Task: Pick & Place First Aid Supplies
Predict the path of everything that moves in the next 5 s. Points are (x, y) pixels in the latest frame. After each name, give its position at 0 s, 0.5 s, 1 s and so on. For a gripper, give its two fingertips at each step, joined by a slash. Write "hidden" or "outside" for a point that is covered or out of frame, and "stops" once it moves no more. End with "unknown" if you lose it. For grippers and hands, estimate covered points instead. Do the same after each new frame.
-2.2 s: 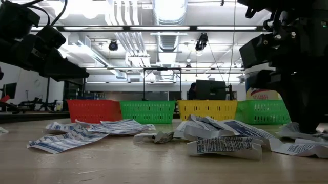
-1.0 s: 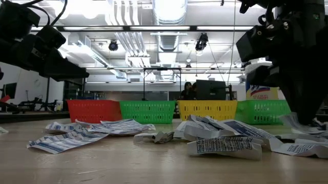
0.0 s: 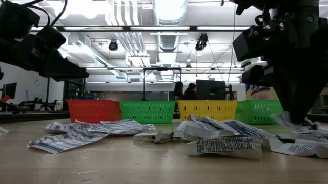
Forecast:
blue and white printed packet: (296, 123) (297, 130) (297, 130) (297, 130) (295, 131) (291, 130) (291, 130) (290, 130) (290, 130) (290, 130) (285, 127)
robot's right gripper: (295, 122)/(293, 122) (294, 122)/(289, 122) (283, 119)/(276, 119) (288, 127)/(278, 126) (283, 129)/(278, 129) (281, 129)/(280, 129) (280, 129)/(280, 129) (280, 128)/(273, 127) (277, 127)/(273, 127) (276, 128)/(275, 128) (268, 126)/(268, 126)

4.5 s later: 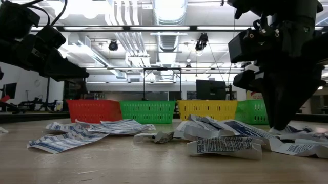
blue and white printed packet: (290, 130) (285, 127) (280, 124) (268, 104) (260, 82) (260, 82) (261, 84) (260, 92) (259, 100) (258, 108) (260, 116)
robot's right gripper: (276, 128)/(275, 128) (268, 126)/(268, 126) (267, 120)/(266, 120) (254, 97)/(254, 97) (250, 78)/(250, 78) (255, 75)/(255, 75) (258, 80)/(258, 80) (253, 90)/(253, 90) (249, 101)/(249, 101) (250, 102)/(250, 102) (244, 96)/(246, 95)

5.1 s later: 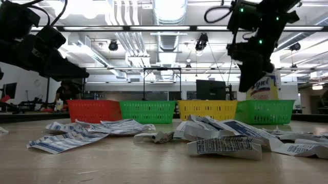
robot's right gripper: (241, 92)/(243, 92) (248, 81)/(248, 83) (258, 53)/(256, 57) (277, 45)/(273, 49) (288, 68)/(282, 70) (288, 96)/(279, 96) (291, 104)/(273, 104) (279, 109)/(263, 109) (280, 111)/(264, 111) (281, 119)/(265, 119) (285, 141)/(269, 139)

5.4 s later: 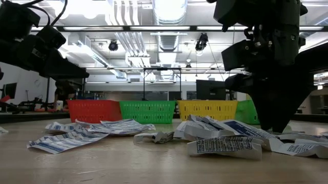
small white bandage packet: (279, 131) (279, 131) (276, 121) (266, 80) (256, 38) (252, 36) (256, 53) (258, 67) (258, 83) (258, 99) (259, 112)
robot's right gripper: (279, 135)/(271, 134) (277, 134)/(274, 134) (273, 121)/(273, 121) (273, 53)/(273, 53) (258, 15)/(258, 15) (249, 38)/(249, 38) (254, 53)/(254, 53) (256, 73)/(257, 73) (257, 95)/(257, 95) (258, 99)/(258, 99) (255, 104)/(257, 104)

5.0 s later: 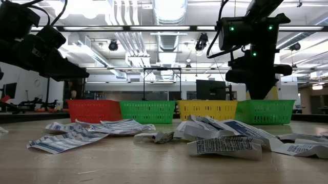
robot's right gripper: (255, 104)/(257, 104) (250, 95)/(255, 94) (234, 77)/(239, 78) (210, 58)/(213, 60) (214, 59)/(216, 61) (216, 44)/(216, 47) (241, 31)/(237, 36) (270, 60)/(263, 64) (295, 93)/(282, 99) (297, 129)/(283, 130) (288, 141)/(276, 139)

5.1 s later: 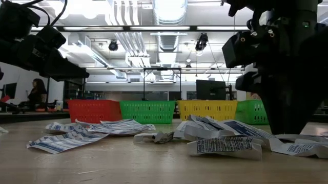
flat white wrapper packet: (299, 138) (296, 136) (286, 114) (276, 91) (268, 70) (266, 64) (259, 72) (257, 88) (260, 102) (260, 114) (260, 117)
robot's right gripper: (285, 142)/(275, 140) (281, 141)/(279, 140) (274, 128)/(274, 128) (260, 96)/(260, 96) (267, 64)/(267, 64) (266, 60)/(266, 60) (256, 69)/(256, 69) (257, 94)/(257, 94) (261, 100)/(261, 100) (259, 101)/(259, 101) (259, 101)/(259, 101)

